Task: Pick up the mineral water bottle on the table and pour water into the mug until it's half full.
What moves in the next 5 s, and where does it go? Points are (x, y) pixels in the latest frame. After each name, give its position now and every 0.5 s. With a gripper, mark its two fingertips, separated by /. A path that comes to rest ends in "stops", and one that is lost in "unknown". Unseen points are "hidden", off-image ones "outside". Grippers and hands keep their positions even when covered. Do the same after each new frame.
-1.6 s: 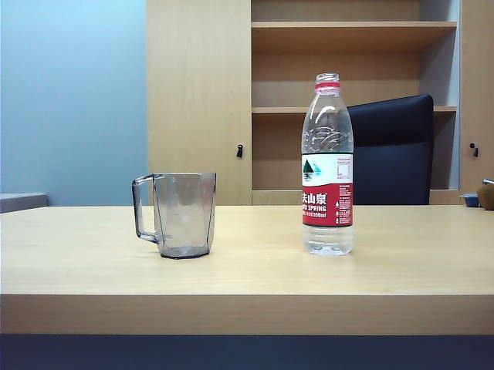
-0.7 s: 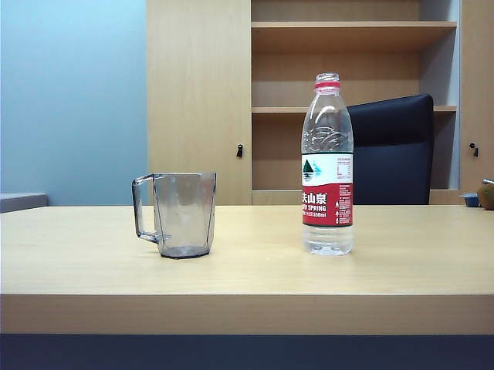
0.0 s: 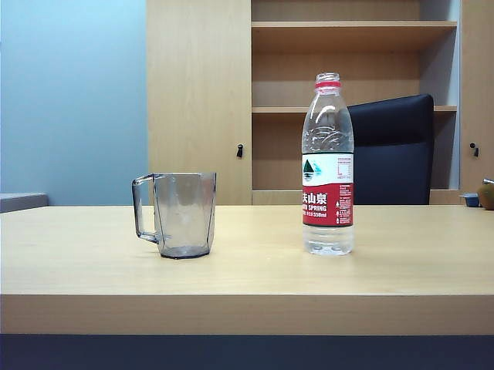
clear water bottle with red label: (328, 167) (328, 167) (328, 167) (328, 167) (328, 167) (324, 160) (303, 126) (281, 121) (276, 156) (282, 153) (289, 150)
robot's right gripper: outside outside/(458, 3) (375, 126)/(424, 139) (334, 186)/(394, 186) (303, 203)/(357, 203) (302, 193)/(339, 193) (292, 162)/(321, 147) (301, 174)/(315, 147) (295, 184)/(298, 153) (309, 178)/(308, 148) (313, 170)/(311, 148)

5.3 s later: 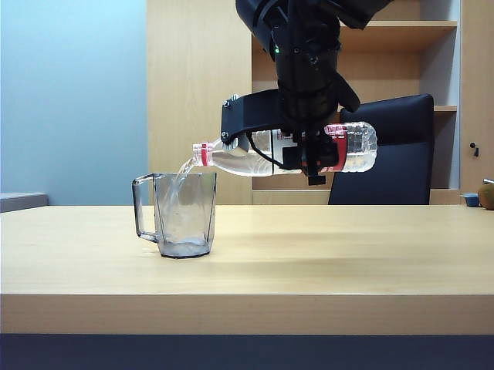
clear water bottle with red label: (288, 150) (287, 152) (291, 154) (289, 151) (280, 142) (279, 133) (282, 139) (323, 130) (333, 162) (336, 167) (337, 167)
robot's right gripper: (313, 173)/(311, 145) (310, 175)/(308, 143) (317, 178)/(313, 147) (320, 177)/(315, 145) (310, 166)/(305, 134) (301, 166)/(310, 134) (273, 170)/(306, 156) (308, 148)/(346, 146) (311, 184)/(347, 183) (301, 196)/(357, 192) (322, 195)/(383, 188)

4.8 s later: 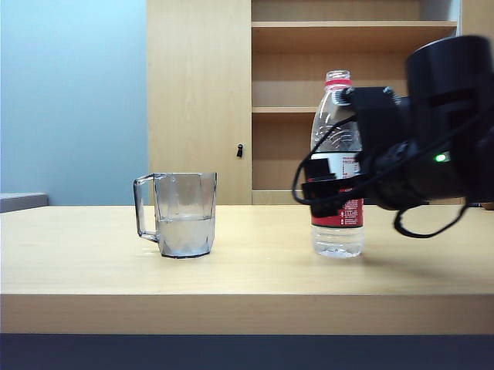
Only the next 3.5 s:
robot's right gripper: (310, 195)/(369, 188) (358, 177)/(426, 169) (417, 92)/(420, 92) outside/(381, 1) outside (343, 19)/(345, 20) (358, 109)/(361, 109) outside

